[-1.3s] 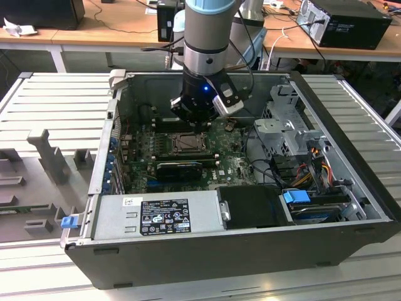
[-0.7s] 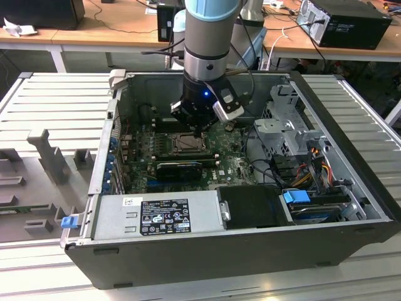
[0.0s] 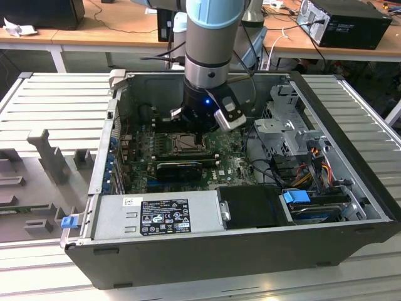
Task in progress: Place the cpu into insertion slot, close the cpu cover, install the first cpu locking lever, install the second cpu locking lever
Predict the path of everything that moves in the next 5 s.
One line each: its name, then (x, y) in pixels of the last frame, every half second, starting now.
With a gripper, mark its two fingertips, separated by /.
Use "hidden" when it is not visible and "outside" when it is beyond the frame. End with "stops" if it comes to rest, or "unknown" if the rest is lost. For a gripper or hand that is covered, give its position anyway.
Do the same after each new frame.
gripper: (198, 143)/(198, 143) (195, 145)/(194, 145) (190, 146)/(189, 146) (181, 146)/(181, 146) (180, 148)/(180, 148) (180, 149)/(180, 149) (180, 151)/(180, 151) (178, 151)/(178, 151) (176, 153)/(176, 153) stops

